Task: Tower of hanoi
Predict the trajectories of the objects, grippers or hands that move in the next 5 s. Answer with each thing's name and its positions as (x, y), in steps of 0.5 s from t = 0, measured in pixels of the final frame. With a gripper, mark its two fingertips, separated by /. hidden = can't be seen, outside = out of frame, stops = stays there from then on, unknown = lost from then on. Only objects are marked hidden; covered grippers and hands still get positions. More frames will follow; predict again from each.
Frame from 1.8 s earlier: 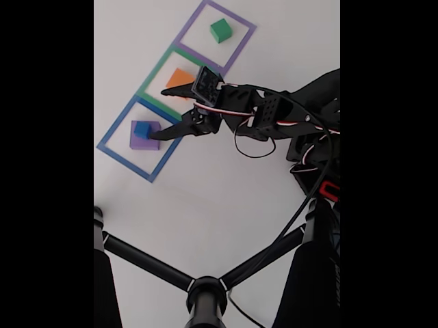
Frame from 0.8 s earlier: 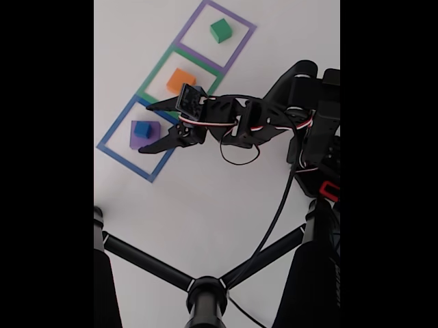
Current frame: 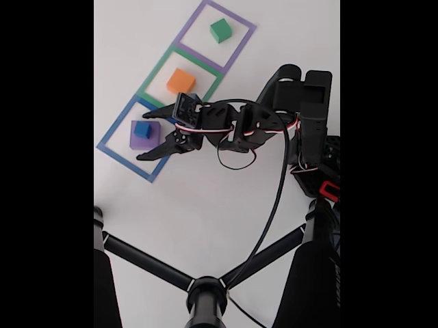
small blue cube: (142, 130) (142, 130) (143, 129) (143, 127) (138, 120) (154, 92) (208, 44) (256, 22) (258, 11) (243, 15) (231, 19)
black robot gripper: (143, 115)/(137, 158) (141, 117)/(134, 150) (141, 118)/(135, 140) (141, 118)/(137, 134) (136, 111)/(131, 128) (153, 83)/(145, 101) (210, 36)/(198, 53) (258, 16)/(244, 32) (260, 7)/(246, 20) (247, 10)/(232, 19) (236, 13)/(221, 21)

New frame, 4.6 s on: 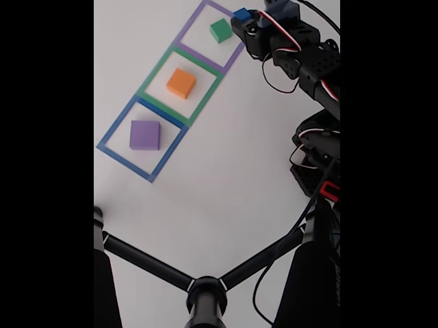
small blue cube: (242, 16) (229, 19) (223, 18) (224, 19) (224, 20) stops
black robot gripper: (246, 12)/(231, 20) (233, 13)/(219, 22) (229, 12)/(214, 20) (229, 12)/(214, 21) (229, 13)/(214, 22) (227, 13)/(211, 22) (224, 9)/(204, 19) (219, 3)/(207, 6) (231, 21)/(224, 33) (229, 45)/(223, 57) (219, 49)/(205, 72)

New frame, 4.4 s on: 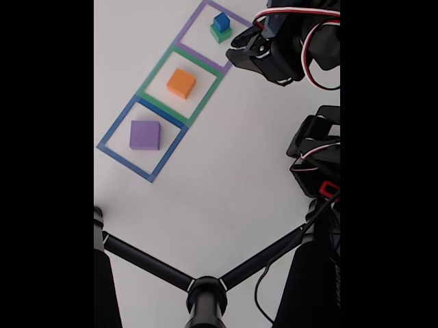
black robot gripper: (231, 44)/(227, 54) (221, 48)/(209, 69) (210, 53)/(191, 84) (200, 57)/(174, 99) (196, 60)/(172, 99) (193, 62)/(170, 99) (191, 63)/(169, 98) (191, 65)/(170, 96) (189, 72)/(170, 102) (190, 73)/(173, 94) (186, 66)/(169, 89)

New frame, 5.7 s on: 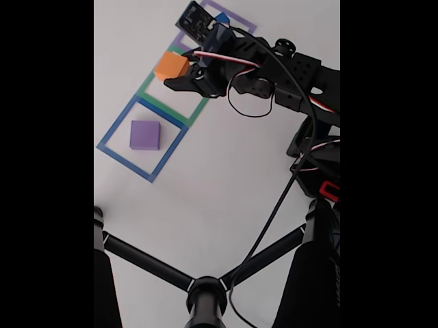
orange cube: (172, 68) (176, 97) (171, 113) (158, 121) (151, 124) (146, 126) (142, 128) (143, 131) stops
black robot gripper: (180, 56)/(164, 83) (181, 78)/(171, 116) (174, 94)/(167, 132) (162, 105)/(154, 137) (155, 110)/(147, 139) (150, 112)/(143, 141) (146, 115)/(139, 143) (146, 118)/(139, 145) (146, 119)/(140, 150) (152, 104)/(145, 134) (175, 79)/(170, 92)

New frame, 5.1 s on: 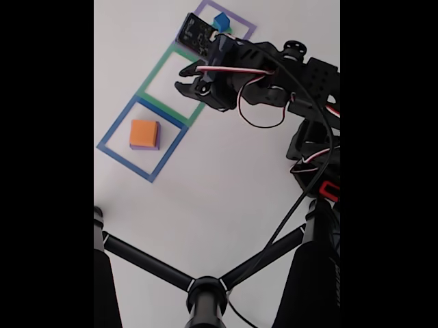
small blue cube: (222, 22) (222, 22) (222, 22) (222, 22) (222, 22) (222, 22) (222, 22) (222, 22) (222, 22) (223, 20) (218, 14)
black robot gripper: (179, 74)/(175, 84) (236, 35)/(229, 45) (278, 5)/(267, 15) (265, 9)/(240, 23) (251, 12)/(218, 30) (240, 12)/(207, 30) (235, 11)/(205, 27) (229, 14)/(205, 27) (228, 13)/(212, 22) (228, 13)/(214, 21) (223, 8)/(208, 15)

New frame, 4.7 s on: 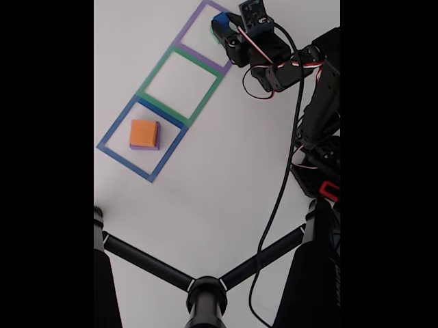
small blue cube: (221, 20) (216, 10) (224, 38) (212, 52) (200, 66) (192, 74) (187, 77) (186, 79) (185, 83) stops
black robot gripper: (226, 14)/(211, 21) (220, 3)/(205, 12) (227, 29)/(214, 44) (214, 43)/(203, 58) (202, 57)/(191, 71) (193, 65)/(183, 78) (188, 68)/(179, 81) (186, 71)/(177, 84) (187, 72)/(173, 90) (185, 55)/(173, 70) (214, 46)/(208, 53)

